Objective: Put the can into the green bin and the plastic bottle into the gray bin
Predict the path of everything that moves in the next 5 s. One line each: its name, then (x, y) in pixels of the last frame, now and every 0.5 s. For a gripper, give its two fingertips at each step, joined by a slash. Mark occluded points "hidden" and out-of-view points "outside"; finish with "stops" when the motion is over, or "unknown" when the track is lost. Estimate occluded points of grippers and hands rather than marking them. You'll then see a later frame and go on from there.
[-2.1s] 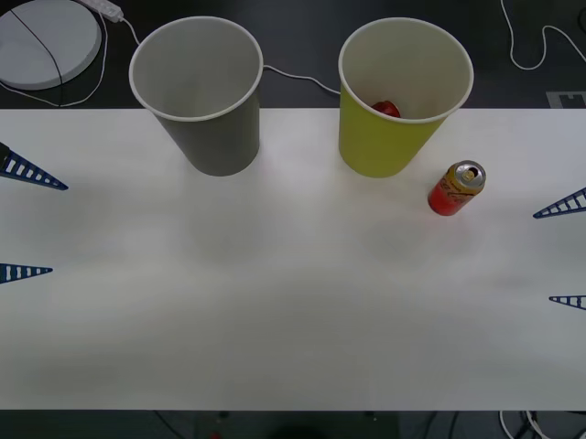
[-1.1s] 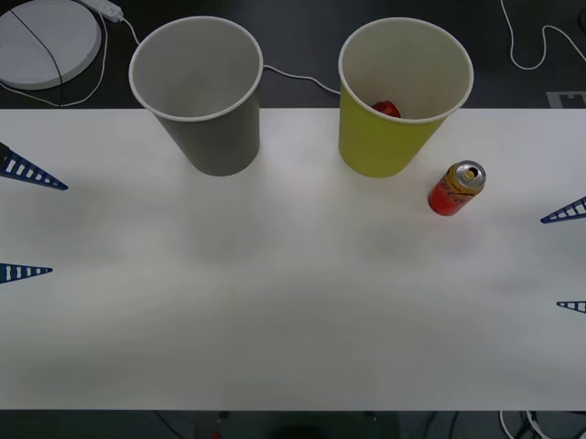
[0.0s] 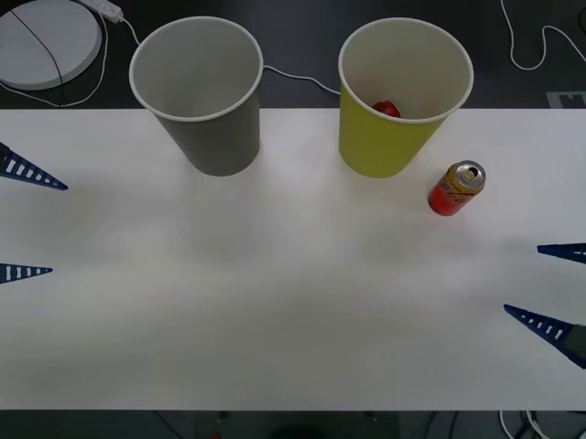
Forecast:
robot's right gripper: (507, 306)/(538, 252) (482, 285)/(526, 252) (478, 266)/(530, 249) (461, 257)/(517, 249) (448, 251)/(501, 245) (440, 239)/(492, 231) (438, 222)/(490, 214) (430, 206)/(482, 199) (427, 191)/(479, 184) (422, 183)/(474, 177) (428, 181)/(463, 176)

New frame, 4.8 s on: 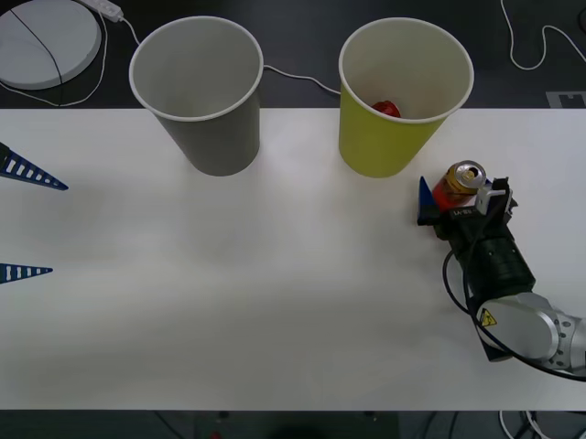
red and gold soda can: (456, 188) (453, 183) (457, 184) (480, 194) (515, 199) (551, 205) (567, 171) (582, 135) (560, 86) (502, 57) (445, 38)
robot's right gripper: (421, 182)/(471, 175) (438, 179)/(451, 177) (441, 181)/(455, 179) (462, 194)/(474, 189) (496, 201)/(509, 193) (528, 210)/(540, 202) (560, 194)/(574, 185) (580, 152)/outside (546, 102)/(560, 89) (489, 75)/(502, 61) (429, 49)/(441, 36)

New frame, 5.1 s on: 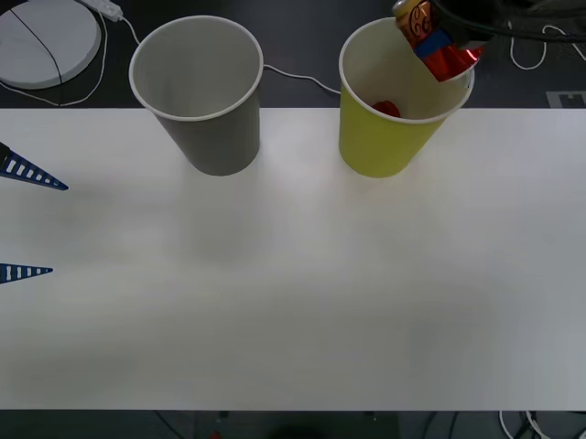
red and gold soda can: (438, 36) (421, 33) (418, 48) hidden hidden hidden hidden hidden hidden hidden hidden
robot's right gripper: (424, 47)/(435, 34) (410, 36)/(421, 23) (409, 54)/(447, 2) (456, 67)/(489, 11) (516, 113)/(531, 47) (556, 158)/(562, 88) (558, 222)/(553, 146) (557, 272)/(545, 195) (560, 294)/(553, 215) (551, 300)/(546, 219) (547, 301)/(537, 220)

